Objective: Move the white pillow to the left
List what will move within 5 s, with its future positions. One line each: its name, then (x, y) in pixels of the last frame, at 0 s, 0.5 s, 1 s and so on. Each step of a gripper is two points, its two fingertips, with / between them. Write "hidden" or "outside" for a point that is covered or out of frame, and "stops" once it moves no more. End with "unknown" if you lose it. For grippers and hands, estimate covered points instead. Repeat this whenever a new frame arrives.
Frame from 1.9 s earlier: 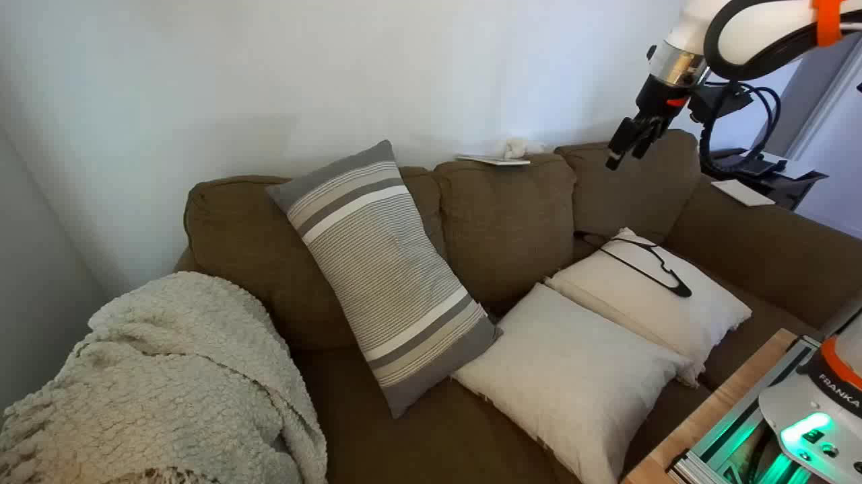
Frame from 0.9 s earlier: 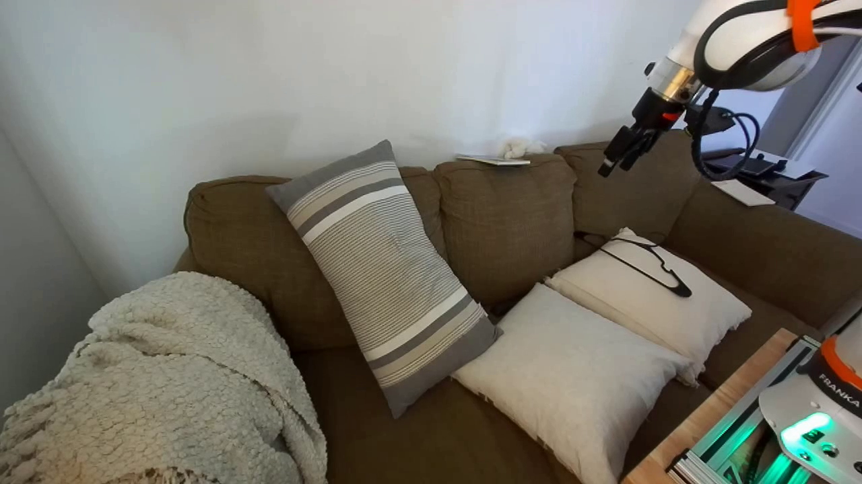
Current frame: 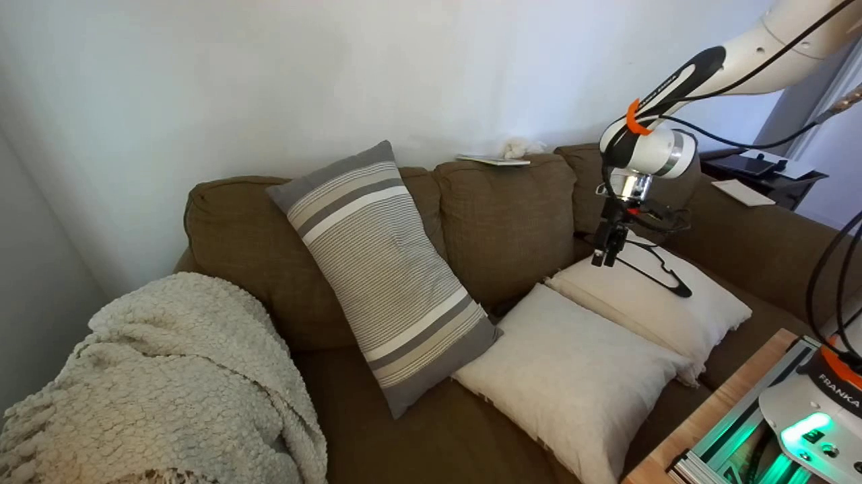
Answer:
plain white pillow: (570, 375) (570, 375) (570, 375) (570, 375) (570, 375) (570, 375) (570, 375) (570, 375) (571, 375) (579, 372) (587, 362)
gripper: (609, 266)/(598, 266) (605, 267)/(594, 267) (598, 267)/(588, 264) (595, 276)/(584, 270) (579, 266)/(564, 259) (559, 275)/(539, 268) (557, 295)/(533, 292) (556, 300)/(535, 298) (549, 300)/(542, 299) (553, 292)/(551, 291) (572, 271)/(570, 270)

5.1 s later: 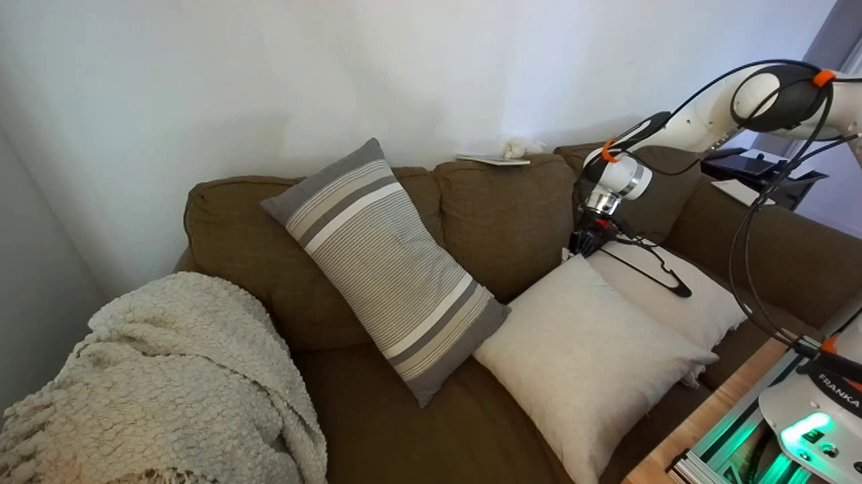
plain white pillow: (589, 360) (596, 338) (603, 328) (587, 301) (551, 270) (525, 284) stops
gripper: (572, 267)/(571, 266) (570, 237)/(570, 236) (576, 229)/(575, 229) (546, 211)/(546, 212) (536, 163)/(537, 164) (534, 158)/(536, 160) (512, 145)/(522, 159) (497, 194)/(508, 208) (493, 195)/(504, 209) (479, 215)/(492, 228) (467, 234)/(482, 241)

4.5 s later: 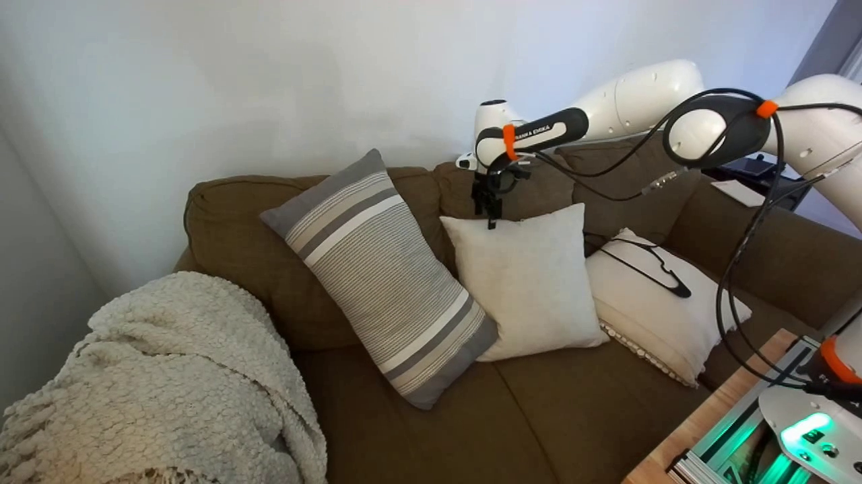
gripper: (480, 214)/(493, 228) (466, 232)/(482, 240) (475, 239)/(481, 242) (478, 234)/(480, 235) (484, 214)/(486, 215) (489, 181)/(490, 182) (505, 101)/(507, 106) (496, 125)/(504, 138) (488, 165)/(499, 179) (506, 191)/(519, 199) (511, 217)/(519, 228)

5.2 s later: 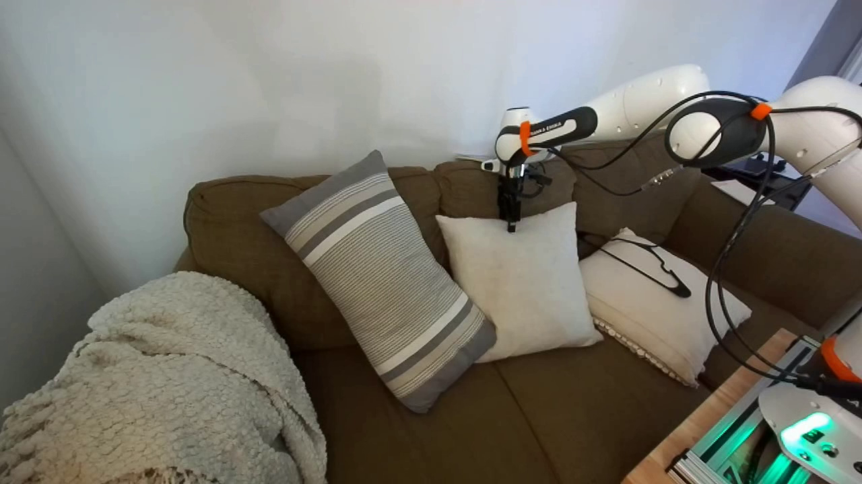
plain white pillow: (520, 284) (521, 285) (522, 286) (521, 283) (520, 275) (521, 264) (525, 250) (529, 236) (529, 238) (539, 196) (552, 135)
gripper: (504, 221)/(512, 232) (516, 234)/(527, 238) (517, 229)/(521, 231) (516, 215)/(516, 215) (515, 203)/(515, 203) (519, 193)/(520, 194) (529, 180)/(529, 180) (544, 163)/(544, 163) (542, 166)/(542, 167) (560, 120)/(560, 121) (575, 50)/(575, 50)

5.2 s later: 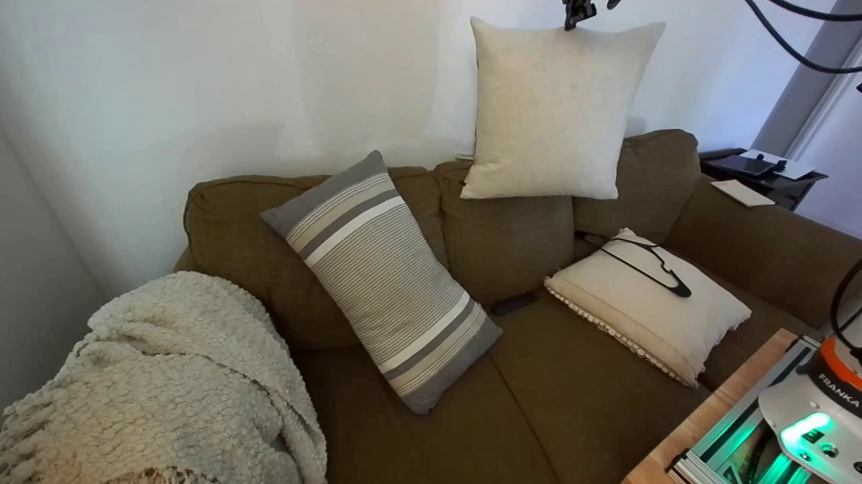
plain white pillow: (554, 112) (525, 107) (502, 109) (480, 127) (492, 133) (511, 164) (476, 199) (415, 231) (362, 277) (357, 287) (371, 288)
gripper: (571, 22)/(571, 23) outside (524, 6)/(525, 7) (510, 27)/(510, 27) (510, 32)/(510, 33) (508, 60)/(509, 61) (509, 42)/(509, 43) (444, 79)/(444, 80) (382, 170)/(382, 170) (370, 192)/(370, 193) (391, 157)/(392, 157)

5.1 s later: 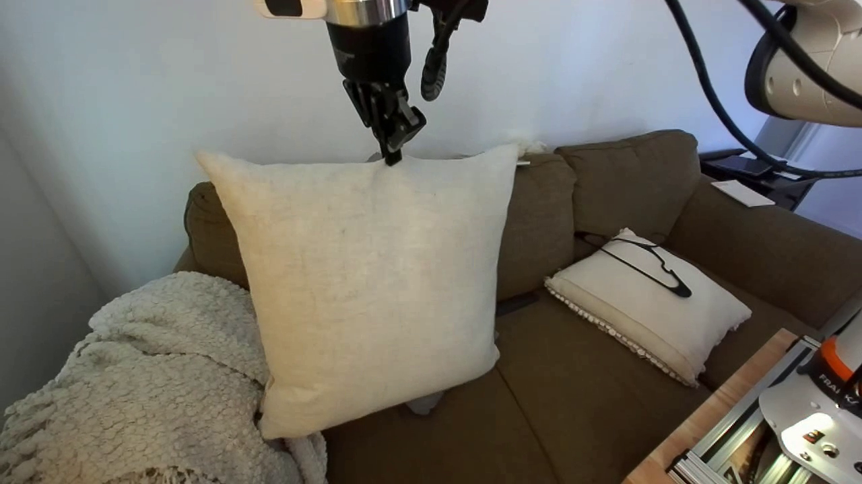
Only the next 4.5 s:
plain white pillow: (373, 288) (379, 299) (364, 315) (349, 331) (352, 329) (363, 349) (413, 398) (416, 392) (420, 385) (422, 382)
gripper: (395, 156)/(395, 156) (376, 182)/(376, 182) (338, 238)/(338, 238) (350, 256)/(350, 256) (354, 252)/(354, 252) (366, 271)/(366, 272) (406, 278)/(406, 278) (398, 311)/(398, 311) (419, 283)/(420, 284) (421, 266)/(429, 269)

